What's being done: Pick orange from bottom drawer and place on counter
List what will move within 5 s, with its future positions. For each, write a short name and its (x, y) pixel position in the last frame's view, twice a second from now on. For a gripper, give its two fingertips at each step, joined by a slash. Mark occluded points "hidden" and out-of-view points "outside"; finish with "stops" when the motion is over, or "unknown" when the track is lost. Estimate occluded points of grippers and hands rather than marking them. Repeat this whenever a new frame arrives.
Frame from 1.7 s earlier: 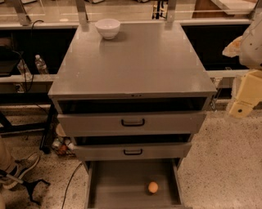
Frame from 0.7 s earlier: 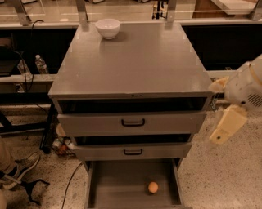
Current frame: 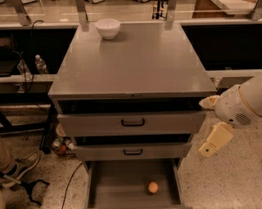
robot gripper: (200, 154)/(200, 104) (182, 173)/(191, 129) (162, 193)/(177, 156) (155, 196)/(171, 162) (152, 197)/(168, 167) (152, 198)/(169, 172) (154, 199)/(170, 176) (152, 198)/(167, 171) (151, 197)/(165, 169) (152, 197)/(165, 168) (154, 197)/(167, 168)

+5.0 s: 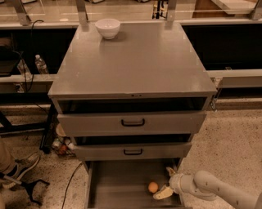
orange: (153, 187) (153, 187) (153, 187) (153, 187) (153, 187) (153, 187) (153, 187) (153, 187) (153, 186) (154, 183) (154, 182)
robot gripper: (154, 197)/(167, 168) (157, 199)/(169, 170) (158, 203)/(168, 173) (155, 203)/(165, 173) (153, 200)/(163, 171) (151, 197)/(161, 169) (150, 197)/(159, 169) (149, 196)/(158, 171) (149, 192)/(155, 175) (149, 189)/(154, 177) (149, 187)/(154, 176)

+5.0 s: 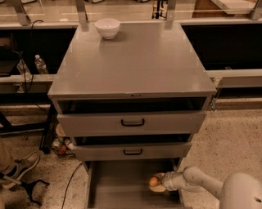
orange: (154, 182) (155, 182) (155, 182) (157, 183) (162, 183) (164, 182) (165, 181) (172, 174) (178, 167) (183, 160) (193, 147)
robot gripper: (149, 187)/(154, 176) (150, 188)/(154, 175) (150, 188)/(154, 175) (152, 189)/(155, 175) (157, 190)/(159, 176) (158, 189)/(161, 174) (160, 188)/(163, 173) (166, 181)/(169, 164) (171, 174)/(176, 158) (176, 168)/(181, 151) (184, 154)/(190, 137)

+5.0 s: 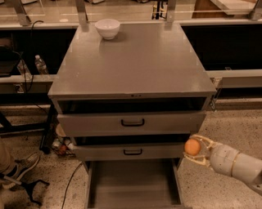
orange: (193, 147) (202, 132) (205, 120) (205, 110) (205, 95) (199, 80) (194, 71) (188, 65) (181, 59) (176, 60) (172, 60)
robot gripper: (184, 154)/(190, 137) (192, 139)/(199, 121) (194, 127)/(203, 109) (194, 116)/(203, 99) (193, 102)/(203, 84) (188, 88)/(198, 70) (184, 79)/(193, 61) (178, 73)/(188, 55) (171, 67)/(181, 50) (167, 67)/(177, 51) (163, 67)/(173, 53)

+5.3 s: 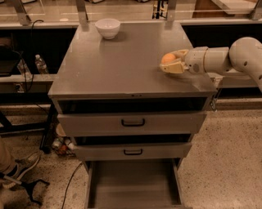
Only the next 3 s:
orange: (169, 61) (168, 61) (169, 63) (171, 65) (174, 67) (177, 68) (178, 68)
robot gripper: (160, 67)/(170, 53) (159, 67)/(169, 54) (158, 69)/(171, 53) (157, 72)/(174, 50) (157, 76)/(177, 48) (168, 74)/(190, 47) (182, 74)/(206, 48)

